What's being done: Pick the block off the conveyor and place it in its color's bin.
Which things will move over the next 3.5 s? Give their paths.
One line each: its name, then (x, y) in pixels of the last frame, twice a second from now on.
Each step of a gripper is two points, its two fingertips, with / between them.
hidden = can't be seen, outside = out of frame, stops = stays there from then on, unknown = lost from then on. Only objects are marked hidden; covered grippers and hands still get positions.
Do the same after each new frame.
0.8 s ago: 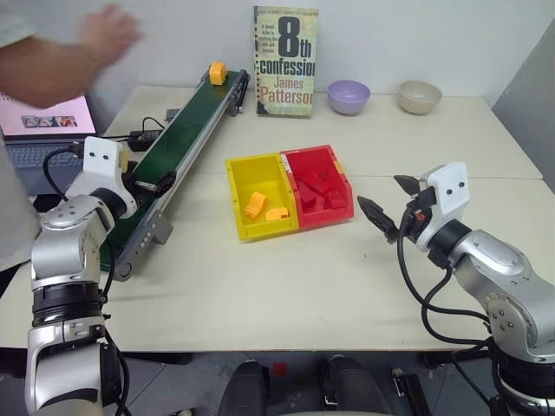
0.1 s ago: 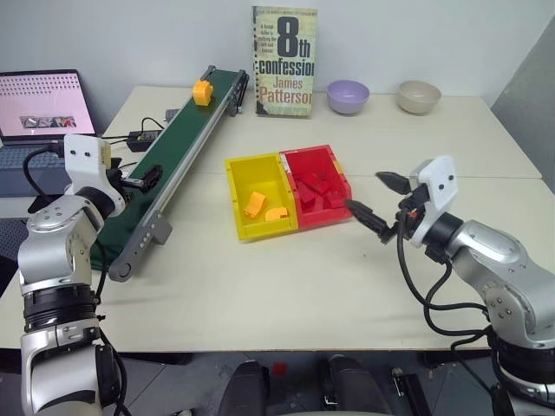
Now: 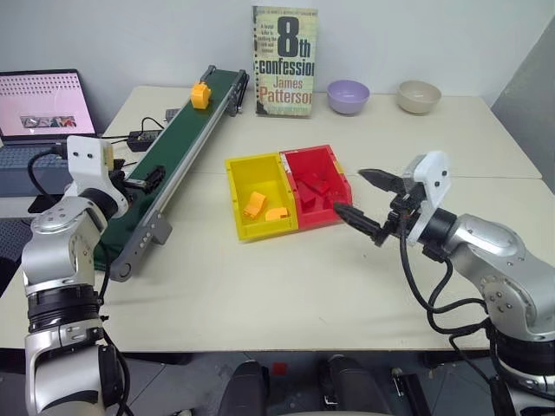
yellow-orange toy block: (200, 95) (188, 112) (172, 133) (155, 155) (140, 172) (136, 172) (230, 170) (255, 202)
left gripper: (123, 159)/(163, 166) (126, 163)/(164, 168) (127, 165)/(164, 171) (128, 168)/(164, 174) (128, 167)/(161, 172) (125, 161)/(155, 164) (227, 158)/(249, 171) (261, 154)/(281, 174)
right gripper: (358, 172)/(333, 205) (330, 177)/(309, 216) (330, 178)/(309, 216) (330, 179)/(309, 217) (329, 179)/(308, 218) (328, 179)/(307, 218) (342, 193)/(315, 229) (349, 197)/(319, 230)

